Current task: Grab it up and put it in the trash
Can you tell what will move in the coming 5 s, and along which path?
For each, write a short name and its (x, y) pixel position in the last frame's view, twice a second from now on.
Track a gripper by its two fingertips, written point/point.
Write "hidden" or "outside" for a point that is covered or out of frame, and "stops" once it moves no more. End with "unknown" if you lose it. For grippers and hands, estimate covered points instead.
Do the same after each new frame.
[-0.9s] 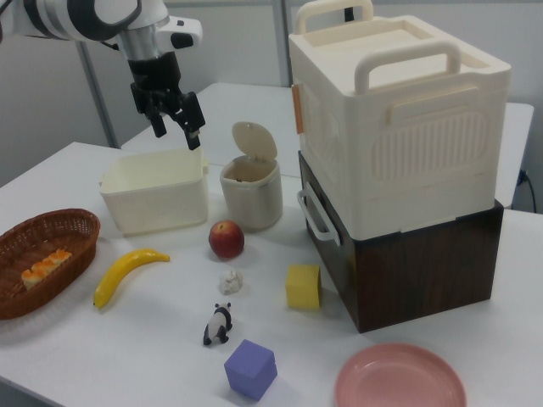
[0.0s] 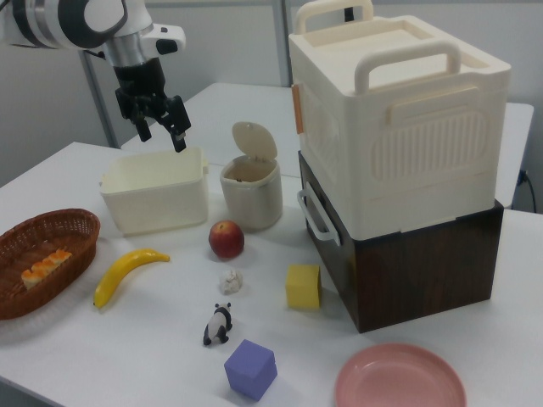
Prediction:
white crumpled paper ball: (231, 282) (231, 282) (231, 282) (231, 282) (231, 282) (231, 282) (231, 282) (233, 282) (236, 283) (238, 268) (241, 227)
gripper: (181, 150)/(149, 141) (181, 152)/(149, 143) (187, 161)/(155, 151) (213, 210)/(182, 201) (231, 246)/(201, 235) (240, 265)/(211, 254) (248, 276)/(219, 266) (252, 288)/(223, 278) (244, 290)/(234, 287) (246, 280)/(238, 278) (243, 194)/(237, 193)

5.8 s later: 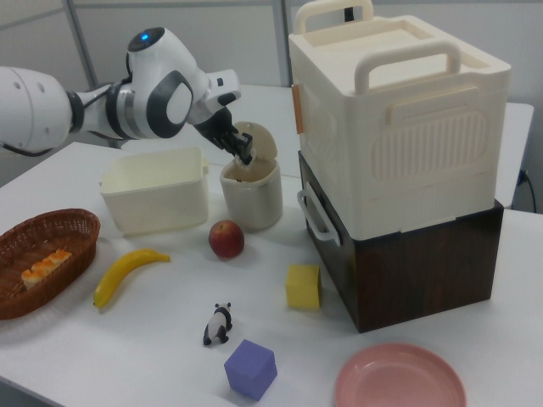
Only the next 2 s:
gripper: (248, 162)/(243, 160) (246, 162)/(240, 161) (252, 168)/(230, 163) (253, 157)/(224, 152) (221, 159)/(192, 154)

